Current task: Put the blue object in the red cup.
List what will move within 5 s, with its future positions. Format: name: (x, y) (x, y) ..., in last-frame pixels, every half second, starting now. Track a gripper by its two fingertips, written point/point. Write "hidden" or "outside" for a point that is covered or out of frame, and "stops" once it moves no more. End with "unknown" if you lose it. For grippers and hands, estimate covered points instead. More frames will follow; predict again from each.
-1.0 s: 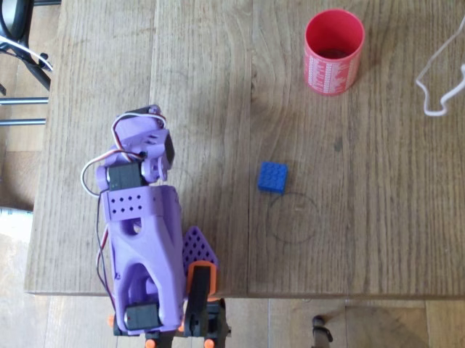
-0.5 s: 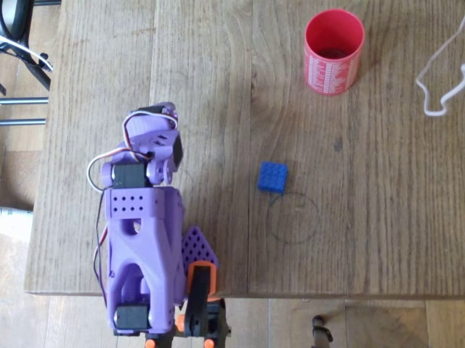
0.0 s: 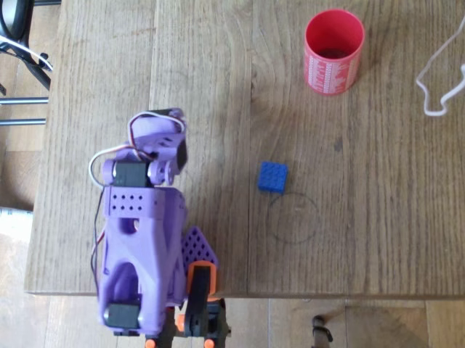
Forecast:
blue toy brick: (272, 177) (272, 177) (272, 177) (272, 177) (272, 177) (272, 177) (272, 177) (272, 177) (272, 181) (342, 176) (393, 95)
purple robot gripper: (177, 117)/(177, 111) (220, 120)/(228, 116) (230, 131)/(239, 128) (240, 141)/(250, 139) (250, 152)/(261, 151) (256, 164)/(291, 165) (236, 186)/(323, 171) (244, 183)/(312, 181) (253, 184)/(292, 188) (331, 175)/(360, 178) (389, 96)/(413, 82)

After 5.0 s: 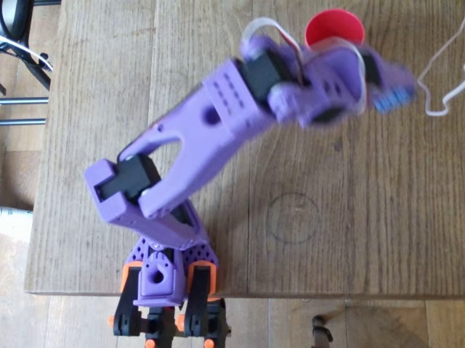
blue toy brick: (393, 95) (286, 5) hidden (341, 39) (342, 43) (336, 46) (330, 50) stops
purple robot gripper: (389, 96)/(413, 82) (275, 10)/(288, 0) outside (329, 45)/(356, 19) (328, 49)/(362, 13) (325, 45)/(349, 18) (322, 41)/(337, 23) outside (101, 9)/(101, 0) (150, 97)/(150, 90) (159, 109)/(159, 102)

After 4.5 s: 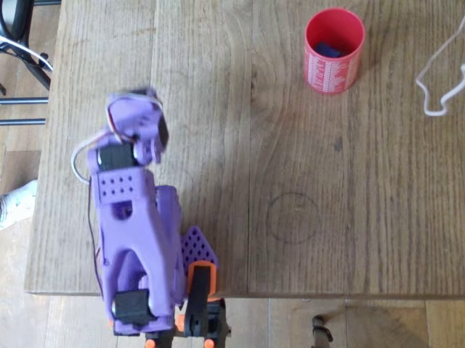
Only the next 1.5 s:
purple robot gripper: (150, 97)/(150, 90) (159, 109)/(159, 102) (167, 122)/(168, 115) (176, 134)/(177, 128)

